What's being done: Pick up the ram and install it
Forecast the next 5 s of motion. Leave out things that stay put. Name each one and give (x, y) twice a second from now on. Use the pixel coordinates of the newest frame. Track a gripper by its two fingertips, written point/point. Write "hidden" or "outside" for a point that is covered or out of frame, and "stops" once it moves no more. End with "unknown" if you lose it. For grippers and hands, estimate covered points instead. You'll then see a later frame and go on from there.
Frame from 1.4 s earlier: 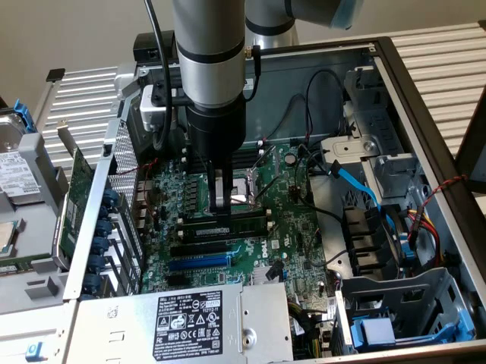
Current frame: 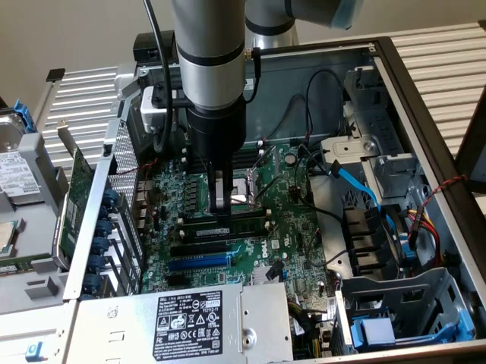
black robot gripper: (223, 224)/(223, 220) (222, 217)/(222, 213) (222, 212)/(222, 208) stops

